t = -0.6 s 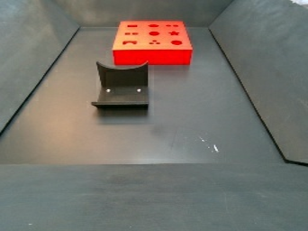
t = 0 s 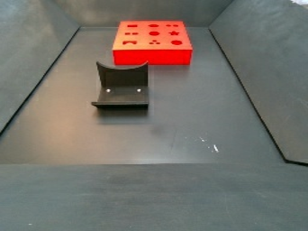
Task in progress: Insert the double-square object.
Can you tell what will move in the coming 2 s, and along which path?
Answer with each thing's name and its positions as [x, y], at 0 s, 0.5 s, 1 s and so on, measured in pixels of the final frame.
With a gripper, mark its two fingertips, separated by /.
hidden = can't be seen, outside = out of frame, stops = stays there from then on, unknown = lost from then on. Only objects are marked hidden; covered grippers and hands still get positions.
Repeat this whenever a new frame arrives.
red double-square peg: hidden [141, 2] [130, 6] [124, 9] [129, 14]
robot gripper: outside outside outside [115, 1]/[132, 3] [120, 6]/[137, 9]

